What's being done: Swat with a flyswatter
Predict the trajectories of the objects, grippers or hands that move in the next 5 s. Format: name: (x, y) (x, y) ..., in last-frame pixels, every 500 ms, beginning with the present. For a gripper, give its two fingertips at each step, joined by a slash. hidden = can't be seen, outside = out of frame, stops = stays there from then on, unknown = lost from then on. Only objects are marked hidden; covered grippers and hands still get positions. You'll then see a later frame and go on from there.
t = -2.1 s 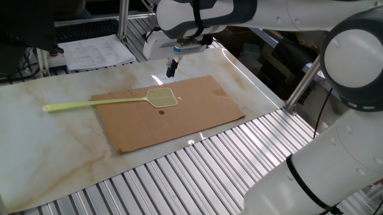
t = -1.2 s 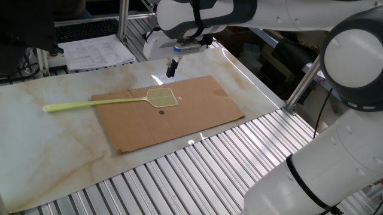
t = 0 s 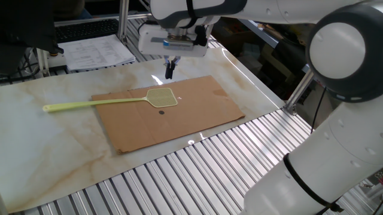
gripper: (169, 78)/(169, 78) (165, 80)/(165, 80) (162, 82)/(162, 82) (162, 82)/(162, 82) (161, 82)/(161, 82) (160, 82)/(160, 82) (155, 82)/(155, 82) (149, 83)/(149, 83) (142, 83)/(142, 83) (135, 88)/(135, 88) (126, 91)/(126, 91)

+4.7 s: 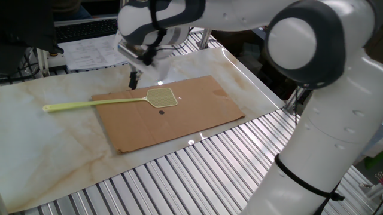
gripper: (133, 88)/(133, 88) (122, 93)/(122, 93) (119, 95)/(119, 95) (113, 98)/(113, 98) (112, 100)/(112, 100) (112, 101)/(112, 101) (112, 101)/(112, 101) (111, 100)/(111, 100) (110, 100)/(110, 100) (102, 98)/(102, 98) (96, 98)/(96, 98)

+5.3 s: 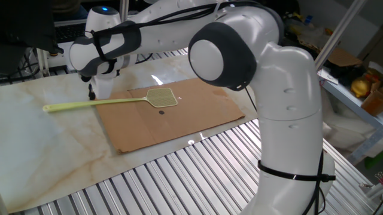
gripper: (92, 98)/(92, 98) (90, 98)/(90, 98) (89, 99)/(89, 99) (90, 100)/(90, 100) (90, 100)/(90, 100) (90, 100)/(90, 100) (90, 100)/(90, 100) (90, 100)/(90, 100) (92, 108)/(86, 93) (90, 111)/(84, 95) (90, 111)/(84, 96)

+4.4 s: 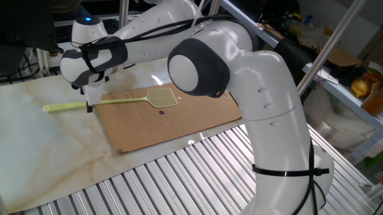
gripper: (90, 111)/(84, 95) (90, 111)/(84, 96) (90, 112)/(84, 97) (91, 111)/(85, 97) (91, 112)/(85, 97) (91, 112)/(85, 97) (91, 112)/(85, 97) (91, 112)/(85, 97) (89, 105)/(88, 103) stops

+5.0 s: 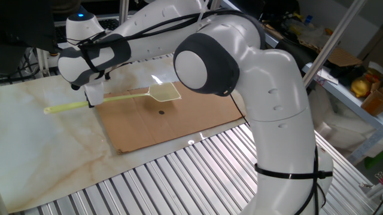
light green flyswatter: (116, 98) (116, 100) (116, 101) (116, 102) (116, 102) (114, 100) (113, 104) (111, 109) (109, 114) (109, 117) (108, 119)
gripper: (92, 105)/(91, 104) (92, 108)/(91, 107) (92, 110)/(91, 108) (92, 110)/(91, 108) (92, 110)/(91, 109) (92, 110)/(91, 108) (88, 111)/(88, 110) (86, 118)/(85, 117) (85, 121)/(84, 120) (85, 125)/(84, 123) (83, 127)/(82, 126)

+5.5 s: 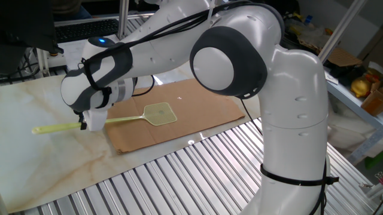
light green flyswatter: (108, 119) (110, 117) (112, 114) (114, 116) (116, 119) (118, 121) stops
gripper: (83, 128)/(82, 126) (86, 126)/(85, 124) (91, 122)/(89, 120) (92, 121)/(90, 119) (94, 120)/(93, 119) (94, 120)/(93, 119) (94, 120)/(93, 119) (94, 120)/(93, 119) (106, 125)/(89, 111) (108, 124)/(88, 112) (112, 121)/(89, 114)

